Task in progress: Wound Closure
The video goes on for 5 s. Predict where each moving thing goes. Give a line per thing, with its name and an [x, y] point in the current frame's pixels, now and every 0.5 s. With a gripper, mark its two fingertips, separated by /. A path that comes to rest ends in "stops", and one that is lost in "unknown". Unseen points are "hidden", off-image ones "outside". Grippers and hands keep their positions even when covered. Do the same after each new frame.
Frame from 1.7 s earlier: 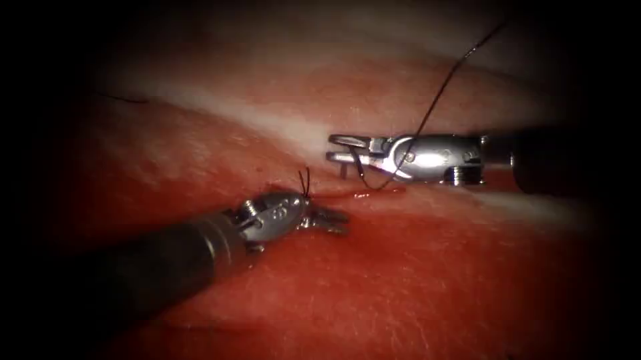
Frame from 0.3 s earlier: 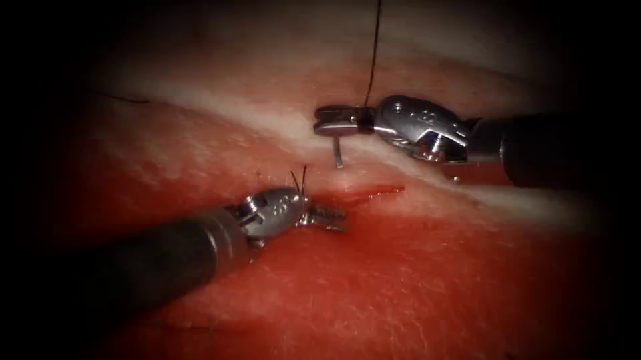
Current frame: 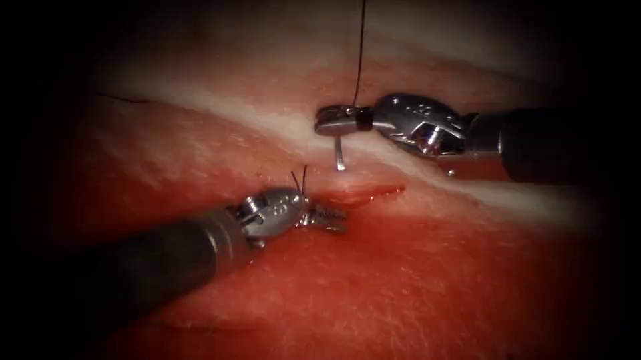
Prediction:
curved metal suture needle: [340, 137] [337, 141] [335, 150] [338, 169] [340, 186] [340, 185] [340, 174] [340, 165] [342, 184] [345, 194] [348, 186]
black suture thread: [362, 53] [345, 50] [332, 50] [325, 57] [291, 75] [276, 79] [304, 64] [321, 56] [318, 67] [316, 69] [321, 67]
left gripper: [347, 215]/[345, 229] [346, 216]/[345, 232] [346, 217]/[343, 234] [346, 216]/[343, 233] [344, 214]/[342, 231] [343, 213]/[341, 230] [342, 213]/[340, 230] [341, 213]/[339, 230] [340, 215]/[338, 232] [338, 219]/[338, 237] [345, 213]/[345, 249]
right gripper: [317, 115]/[314, 128] [313, 120]/[312, 131] [310, 130]/[308, 138] [310, 150]/[308, 157] [308, 160]/[309, 176] [307, 148]/[309, 171] [309, 130]/[309, 149] [311, 123]/[310, 137] [314, 150]/[313, 161] [324, 150]/[325, 173] [352, 120]/[354, 147]

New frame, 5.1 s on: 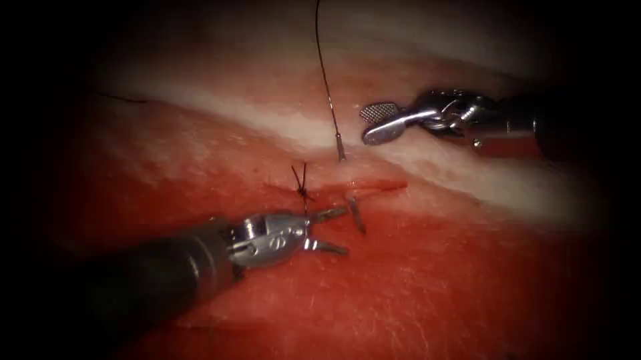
curved metal suture needle: [350, 185] [351, 187] [349, 187] [366, 216] [361, 161] [356, 106] [354, 114] [366, 150] [371, 166] stops
black suture thread: [324, 67] [324, 68] [329, 70] [322, 90] [327, 92] [332, 94] [332, 100] [324, 109] [321, 112] stops
left gripper: [348, 210]/[348, 252] [361, 199]/[364, 242] [375, 207]/[376, 223] [387, 237]/[386, 252] [384, 184]/[383, 200] [381, 130]/[380, 149] [376, 143]/[374, 160] [386, 182]/[383, 199] [390, 198]/[387, 215] [391, 201]/[388, 218] [389, 189]/[374, 251]
right gripper: [361, 113]/[363, 139] [357, 119]/[359, 145] [357, 124]/[359, 149] [361, 130]/[364, 158] [380, 145]/[386, 175] [399, 159]/[409, 192] [412, 151]/[419, 177] [392, 150]/[399, 168] [373, 151]/[378, 161] [356, 151]/[359, 157] [351, 155]/[353, 159]

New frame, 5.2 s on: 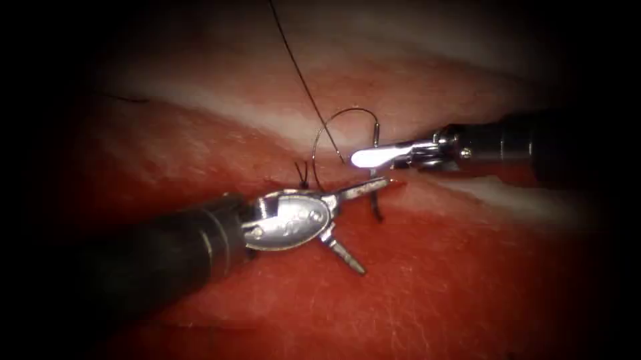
curved metal suture needle: [374, 172] [372, 163] [379, 170] [374, 180] [372, 183] [370, 181] [358, 154] [355, 141] [359, 152] [358, 162] [357, 165]
black suture thread: [322, 114] [324, 112] [330, 112] [343, 104] [393, 112] [396, 113] [380, 99] [375, 91] [384, 96] [387, 102] [387, 102]
left gripper: [389, 180]/[365, 272] [364, 238]/[362, 248] [345, 193]/[340, 199] [358, 183]/[355, 190] [355, 182]/[351, 188] [348, 182]/[343, 187] [343, 191]/[336, 194] [339, 198]/[330, 201] [339, 202]/[329, 204] [338, 205]/[329, 213] [334, 216]/[327, 234]
right gripper: [352, 157]/[354, 161] [350, 136]/[353, 143] [357, 135]/[361, 146] [354, 142]/[357, 154] [353, 143]/[355, 155] [353, 135]/[355, 148] [346, 109]/[346, 122] [346, 96]/[344, 109] [351, 106]/[349, 121] [349, 117]/[347, 133] [347, 118]/[345, 135]

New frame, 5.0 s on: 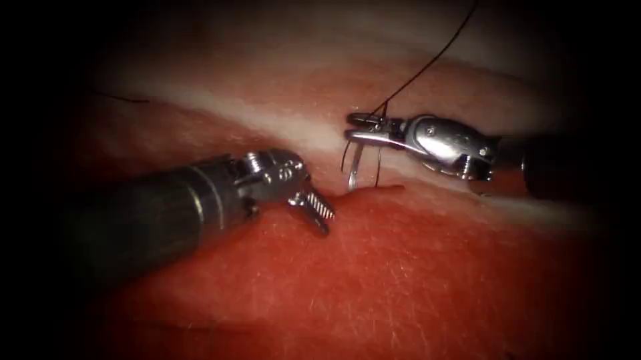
curved metal suture needle: [357, 165] [357, 165] [357, 167] [355, 169] [355, 171] [357, 171] [357, 174] [359, 179] stops
black suture thread: [387, 102] [387, 101] [384, 100] [381, 101] [375, 99] [369, 92] [370, 93] [370, 96] [374, 99] [381, 101] [382, 100]
left gripper: [334, 216]/[327, 234] [347, 235]/[341, 250] [353, 246]/[347, 261] [354, 252]/[347, 267] [354, 253]/[347, 269] [354, 251]/[347, 266] [353, 252]/[347, 266] [352, 255]/[346, 268] [351, 257]/[345, 268] stops
right gripper: [347, 118]/[345, 135] [344, 119]/[343, 136] [341, 122]/[340, 139] [336, 127]/[335, 143] [332, 130]/[330, 145] [331, 130]/[330, 144] [331, 136]/[330, 148] [333, 147]/[331, 157] [336, 155]/[335, 162] [341, 161]/[340, 166] [336, 157]/[336, 163]

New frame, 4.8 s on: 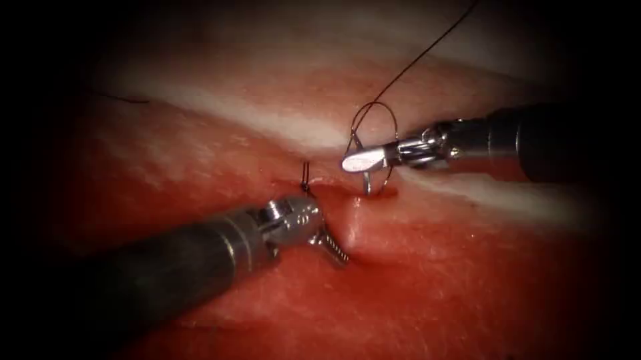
curved metal suture needle: [365, 186] [352, 182] [357, 196] [363, 199] [362, 197] [359, 190] [362, 203] [364, 215] [355, 219] [328, 210] [301, 201]
black suture thread: [384, 101] [379, 98] [377, 103] [384, 105] [384, 101] [380, 102] [381, 104] [383, 105] [378, 108] [363, 113] [348, 117]
left gripper: [349, 260]/[343, 267] [350, 258]/[344, 265] [351, 252]/[345, 261] [347, 249]/[341, 265] [344, 228]/[332, 278] [358, 192]/[347, 267] [369, 207]/[362, 257] [380, 222]/[376, 247] [375, 230]/[372, 243] [345, 228]/[341, 248] [316, 226]/[309, 253]
right gripper: [344, 160]/[343, 165] [324, 152]/[325, 160] [329, 177]/[329, 181] [343, 178]/[345, 185] [352, 160]/[362, 180] [368, 160]/[379, 182] [376, 166]/[388, 189] [385, 172]/[397, 197] [383, 179]/[396, 207] [368, 186]/[378, 218] [352, 194]/[360, 229]

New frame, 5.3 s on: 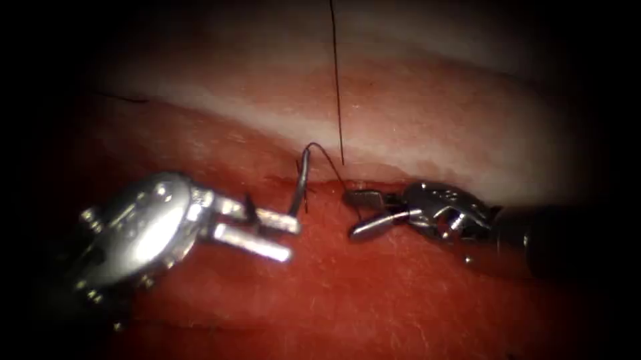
curved metal suture needle: [284, 196] [279, 198] [264, 194] [245, 167] [238, 126] [229, 125] [217, 108] [210, 90] [169, 76] [148, 67] [140, 69]
black suture thread: [339, 120] [343, 122] [337, 127] [323, 126] [312, 115] [308, 114] [302, 116] [309, 141] [305, 108] [295, 98] [295, 97]
left gripper: [298, 225]/[290, 256] [292, 226]/[283, 256] [274, 221]/[266, 251] [255, 197]/[250, 226] [249, 166]/[246, 196] [238, 164]/[235, 193] [229, 142]/[228, 167] [219, 120]/[217, 143] [175, 107]/[174, 132] [150, 98]/[150, 122] [141, 102]/[141, 126]
right gripper: [343, 198]/[350, 236] [340, 198]/[342, 235] [351, 193]/[353, 231] [366, 185]/[370, 224] [362, 184]/[363, 223] [351, 198]/[351, 211] [356, 232]/[356, 240] [349, 266]/[349, 274] [359, 230]/[361, 272] [373, 211]/[376, 260] [356, 210]/[357, 236]

